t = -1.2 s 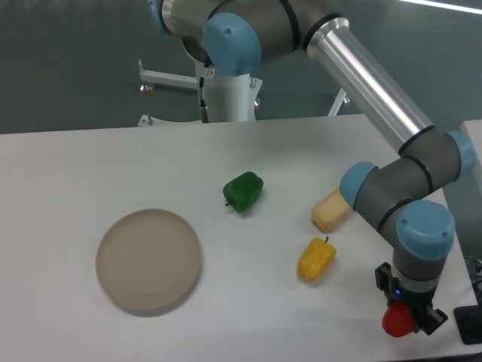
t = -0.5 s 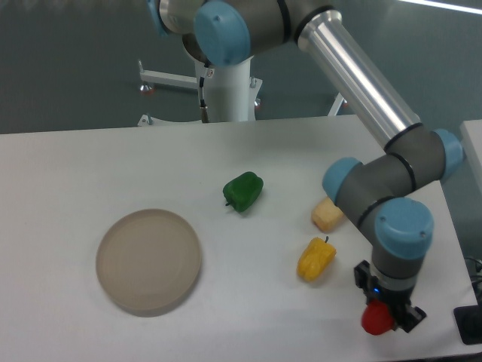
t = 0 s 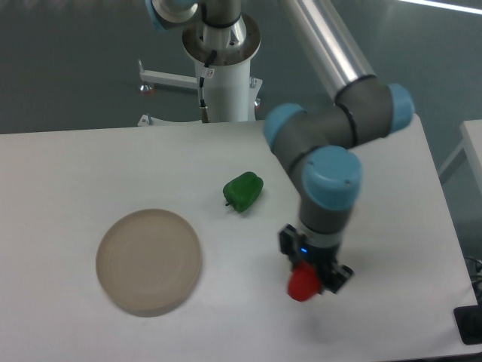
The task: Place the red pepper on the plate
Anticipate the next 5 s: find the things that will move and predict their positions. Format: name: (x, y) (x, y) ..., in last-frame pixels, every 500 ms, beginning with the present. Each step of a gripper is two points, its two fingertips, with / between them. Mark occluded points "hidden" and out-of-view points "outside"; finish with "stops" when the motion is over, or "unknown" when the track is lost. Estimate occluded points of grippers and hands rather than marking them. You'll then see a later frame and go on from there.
red pepper: (304, 282) (236, 262) (184, 253) (159, 250) (150, 247) stops
gripper: (325, 289)/(305, 273) (246, 267)/(226, 255) (190, 256)/(169, 248) (172, 250)/(150, 244) (163, 247)/(143, 241) (161, 249)/(141, 242) (160, 249)/(141, 242) (161, 250)/(141, 243) (162, 250)/(141, 242) (163, 250)/(139, 241) (168, 250)/(132, 236)

